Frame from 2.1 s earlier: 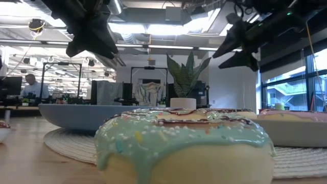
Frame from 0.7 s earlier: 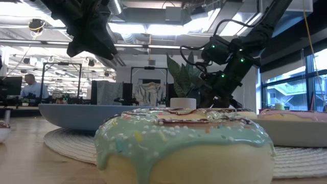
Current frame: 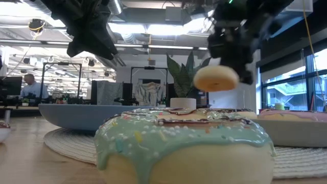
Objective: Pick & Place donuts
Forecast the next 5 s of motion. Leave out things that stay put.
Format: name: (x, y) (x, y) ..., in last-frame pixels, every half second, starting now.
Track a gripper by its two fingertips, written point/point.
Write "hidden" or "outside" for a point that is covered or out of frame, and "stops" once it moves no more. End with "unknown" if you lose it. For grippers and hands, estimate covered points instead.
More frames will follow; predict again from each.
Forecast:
plain golden donut: (216, 79) (245, 96) (246, 98) (246, 100) stops
robot's left gripper: (113, 59)/(117, 54) (114, 59)/(117, 54) (113, 59)/(117, 54) (113, 59)/(117, 54) (111, 59)/(114, 54) (72, 64)/(72, 56) outside outside outside outside outside
robot's right gripper: (214, 84)/(216, 87) (242, 101)/(244, 104) (245, 111)/(247, 113) (242, 109)/(249, 115) (241, 102)/(247, 109) (236, 83)/(243, 91) (231, 84)/(238, 90) (228, 83)/(235, 88) stops

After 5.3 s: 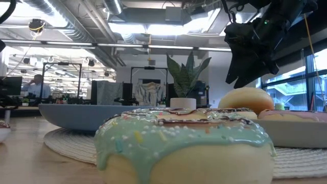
small orange-glazed donut: hidden hidden (71, 53) (113, 80) (119, 107) hidden hidden hidden hidden hidden hidden
robot's left gripper: outside outside (38, 56)/(38, 56) (115, 73)/(115, 73) (117, 105)/(117, 105) (114, 104)/(114, 103) (120, 102)/(121, 101) (155, 100)/(156, 98) (154, 104)/(155, 103) (150, 109)/(151, 108) (126, 119)/(126, 118)

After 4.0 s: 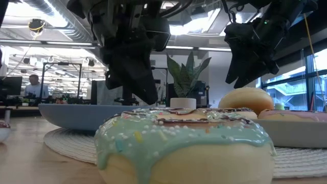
small chocolate sprinkled donut: (1, 132) (1, 132) (1, 132) (1, 132) (1, 132) (1, 132) (1, 132) (1, 132) (2, 128) (4, 106) (32, 96)
robot's left gripper: (154, 104)/(155, 103) (150, 109)/(151, 108) (126, 119)/(126, 118) (130, 96)/(130, 95) (100, 21)/(100, 17) (66, 36)/(65, 34) (23, 49)/(13, 35) outside outside outside (34, 66)/(34, 66)

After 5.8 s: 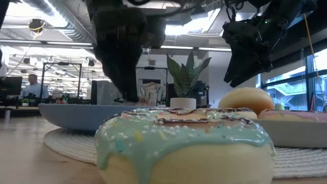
robot's left gripper: (134, 102)/(134, 102) (133, 109)/(134, 109) (134, 108)/(135, 108) (134, 109)/(135, 108) (122, 111)/(124, 109) (125, 55)/(126, 46) outside outside outside outside outside
robot's right gripper: (225, 82)/(231, 86) (225, 82)/(231, 86) (225, 82)/(231, 86) (225, 82)/(231, 86) (225, 82)/(231, 86) (207, 49)/(209, 55) (194, 3)/(193, 13) outside/(164, 4) (162, 68)/(173, 75) (141, 53)/(184, 82) (168, 78)/(215, 103)

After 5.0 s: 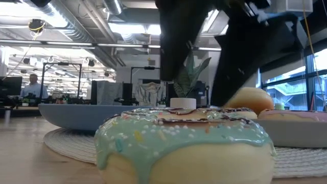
green frosted donut with sprinkles: (185, 149) (185, 149) (189, 148) (214, 137) (252, 101) (268, 90) (269, 96) (271, 102) stops
robot's right gripper: (168, 78)/(215, 103) (180, 131)/(225, 141) (193, 137)/(231, 145) (225, 115)/(237, 118) (247, 56)/(250, 57) (272, 93)/(274, 90) (269, 96)/(271, 93) (270, 98)/(275, 90) (260, 71)/(269, 68) outside outside

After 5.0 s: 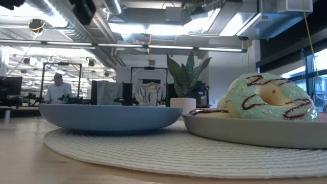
robot's left gripper: outside outside outside (99, 12)/(93, 0) (98, 24)/(94, 14) (99, 42)/(96, 34) (97, 37)/(95, 30) (91, 44)/(91, 38) (91, 51)/(90, 45) stops
robot's right gripper: outside outside outside/(257, 13) outside/(269, 17) (291, 0)/(273, 20) (284, 9)/(269, 26) (280, 12)/(266, 28) (276, 19)/(263, 33) (264, 36)/(257, 46) (257, 45)/(255, 51) (257, 45)/(255, 51)

